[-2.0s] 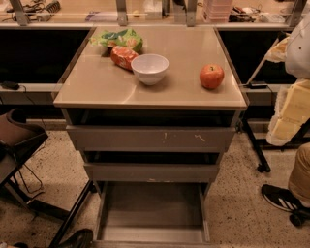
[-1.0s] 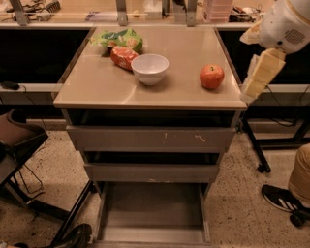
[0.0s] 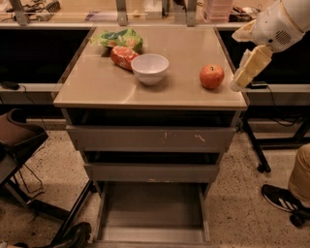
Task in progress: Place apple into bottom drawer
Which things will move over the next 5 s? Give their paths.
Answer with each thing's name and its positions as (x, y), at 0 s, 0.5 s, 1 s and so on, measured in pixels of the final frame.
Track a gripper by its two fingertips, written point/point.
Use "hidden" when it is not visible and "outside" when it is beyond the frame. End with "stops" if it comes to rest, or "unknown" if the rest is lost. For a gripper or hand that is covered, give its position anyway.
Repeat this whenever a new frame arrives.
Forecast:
robot gripper: (234, 88)/(233, 36) (229, 81)/(228, 37) (223, 75)/(223, 37) (228, 64)/(235, 31) (229, 67)/(238, 29) (228, 73)/(237, 33) (227, 77)/(237, 41) (220, 87)/(229, 56) (214, 89)/(223, 62) (208, 88)/(217, 62) (205, 85)/(215, 63)

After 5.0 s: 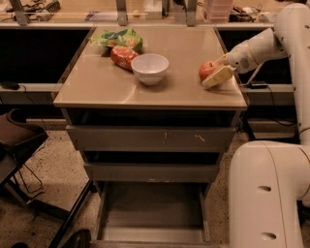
red apple: (211, 73) (218, 70) (243, 59) (272, 51) (289, 58) (287, 68) (277, 94) (263, 124) (249, 139) (229, 156) (197, 195)
robot gripper: (205, 85)/(215, 63) (212, 81)/(223, 59) (235, 72)/(250, 47) (260, 67)/(281, 38) (275, 76)/(301, 42) (270, 87)/(296, 50) (259, 114)/(281, 77) (248, 141)/(268, 109) (234, 155)/(255, 125) (215, 171)/(235, 145) (186, 208)/(203, 186)

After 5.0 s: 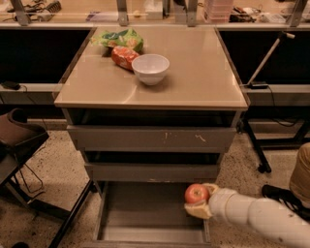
red apple: (197, 195) (194, 215) (192, 222) (191, 220) (190, 214) (187, 217) (185, 216) (183, 216) (181, 217) stops
robot gripper: (186, 208)/(203, 186) (185, 227)/(201, 207) (184, 234)/(200, 214) (183, 230)/(198, 213) (181, 221)/(196, 208) (178, 224)/(193, 213) (175, 222)/(190, 212) (174, 222)/(188, 213) (173, 223)/(187, 213) (171, 224)/(186, 213) (168, 225)/(186, 213)

